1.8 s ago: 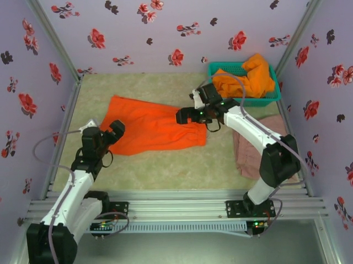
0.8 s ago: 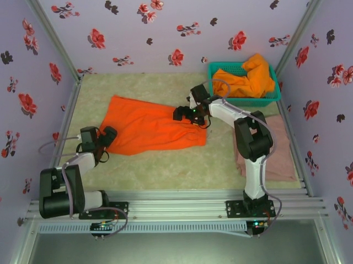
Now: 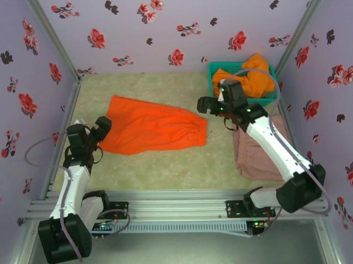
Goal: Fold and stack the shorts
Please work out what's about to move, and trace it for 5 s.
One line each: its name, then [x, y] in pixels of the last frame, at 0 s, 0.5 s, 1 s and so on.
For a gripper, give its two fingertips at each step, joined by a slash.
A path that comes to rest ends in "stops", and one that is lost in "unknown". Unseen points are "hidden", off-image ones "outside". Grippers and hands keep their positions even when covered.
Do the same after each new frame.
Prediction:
red-orange shorts: [149, 127] [149, 127] [149, 127] [149, 127] [151, 127] [153, 127] [167, 127] [185, 127] [194, 127] [190, 127] [181, 134]
robot's left gripper: [98, 134]/[107, 120] [108, 136]/[117, 123] [114, 136]/[123, 123] [115, 137]/[124, 124] stops
robot's right gripper: [202, 104]/[221, 107] [205, 124]/[220, 126] [196, 130]/[209, 131] [193, 134]/[204, 135] [197, 133]/[201, 133] [200, 133]/[203, 132] [212, 124]/[215, 123] [234, 114]/[237, 113] [237, 103]/[239, 102] [211, 103]/[213, 101] [173, 121]/[178, 118]

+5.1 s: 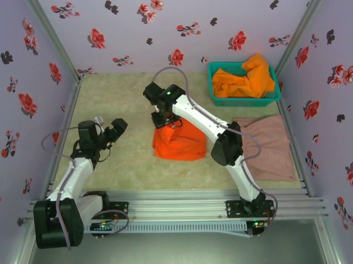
red-orange shorts: [179, 136] [172, 134] [172, 134] [173, 134] [174, 131] [178, 130] [180, 128] [180, 128] [177, 129] stops
robot's left gripper: [116, 135]/[126, 123] [123, 135]/[132, 124] [136, 147]/[148, 136] [141, 142]/[149, 136] [148, 126]/[148, 126] [164, 109]/[164, 108] [191, 101]/[191, 101] [168, 111]/[168, 111] [155, 118]/[156, 117] [142, 106]/[157, 101] [163, 132]/[175, 125]
robot's right gripper: [161, 125]/[169, 121] [178, 114]/[192, 115] [182, 128]/[196, 128] [183, 129]/[197, 130] [189, 132]/[203, 132] [202, 130]/[216, 132] [220, 120]/[234, 125] [220, 121]/[234, 126] [214, 126]/[229, 132] [199, 123]/[215, 129] [201, 123]/[216, 129]

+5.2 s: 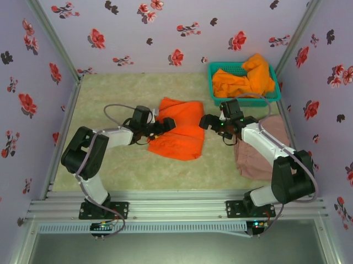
red-orange shorts: [176, 129] [176, 129] [176, 129] [173, 131] [166, 136] [172, 141] stops
robot's left gripper: [163, 133]/[175, 126] [163, 133]/[175, 126] [163, 133]/[174, 126] [159, 134]/[171, 128] [137, 123]/[150, 116] [147, 133]/[160, 125] [159, 126]/[171, 118] [154, 133]/[167, 125] [150, 131]/[163, 125] [153, 141]/[167, 135] [154, 141]/[167, 135]
robot's right gripper: [203, 124]/[219, 131] [196, 123]/[212, 127] [191, 127]/[204, 130] [191, 130]/[193, 131] [184, 139]/[184, 139] [195, 134]/[206, 136] [190, 120]/[200, 125] [189, 119]/[193, 121] [188, 123]/[197, 126] [184, 130]/[194, 133] [183, 132]/[192, 134]

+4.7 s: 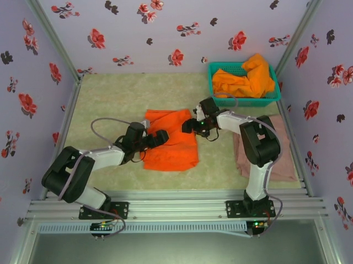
red-orange shorts: [170, 141] [170, 140] [170, 140] [186, 138] [215, 136] [240, 135] [251, 134] [262, 132] [264, 135] stops
robot's left gripper: [154, 141]/[167, 135] [154, 140]/[167, 134] [154, 140]/[167, 134] [148, 134]/[161, 129] [147, 138]/[160, 132] [147, 138]/[160, 132] [148, 140]/[161, 134] [149, 139]/[162, 133] [149, 138]/[162, 132] [148, 135]/[161, 130] [145, 136]/[158, 131]
robot's right gripper: [183, 132]/[193, 134] [180, 131]/[189, 134] [182, 135]/[183, 135] [198, 128]/[198, 128] [231, 122]/[231, 122] [248, 118]/[248, 117] [269, 118]/[269, 118] [280, 115]/[282, 114] [276, 109]/[299, 110] [241, 79]/[260, 86] [239, 84]/[255, 88]

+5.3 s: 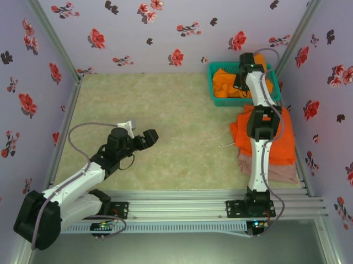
light orange shorts: [243, 81] [225, 58] [165, 86] [146, 118] [144, 117] [137, 116] [130, 115] [88, 112] [103, 120] [132, 128] [132, 128]
robot's left gripper: [144, 138]/[157, 132] [142, 138]/[155, 133] [138, 136]/[150, 131] [119, 149]/[131, 136] [115, 167]/[124, 156] [121, 161]/[124, 157] [108, 124]/[108, 124] [49, 62]/[49, 62] [138, 77]/[138, 77] [154, 91]/[170, 85] [127, 121]/[140, 115]
robot's right gripper: [243, 88]/[243, 88] [224, 50]/[224, 50] [177, 79]/[195, 74] [188, 116]/[206, 110] [206, 121]/[225, 119] [209, 123]/[228, 123] [200, 133]/[217, 128] [175, 137]/[190, 126] [186, 135]/[202, 125] [198, 136]/[215, 131] [194, 139]/[210, 134]

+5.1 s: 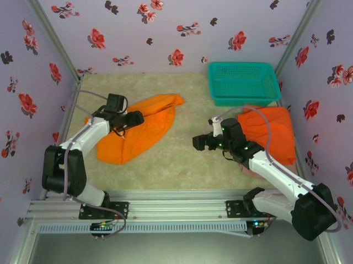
light orange shorts: [132, 128] [132, 128] [131, 125] [136, 128] [150, 140] stops
robot's left gripper: [128, 124]/[141, 119] [129, 123]/[138, 119] [136, 115]/[136, 115] [171, 126]/[171, 126] [188, 146]/[202, 154] [120, 128]/[137, 123] [109, 141]/[125, 130] [100, 143]/[111, 129] [100, 135]/[108, 124] [108, 129]/[109, 127] [92, 98]/[92, 98]
robot's right gripper: [194, 139]/[211, 134] [198, 141]/[214, 136] [198, 141]/[214, 137] [204, 128]/[222, 128] [204, 124]/[221, 129] [193, 118]/[207, 122] [190, 120]/[201, 123] [191, 119]/[195, 121] [192, 118]/[192, 119] [192, 119]/[192, 119] [193, 104]/[193, 104]

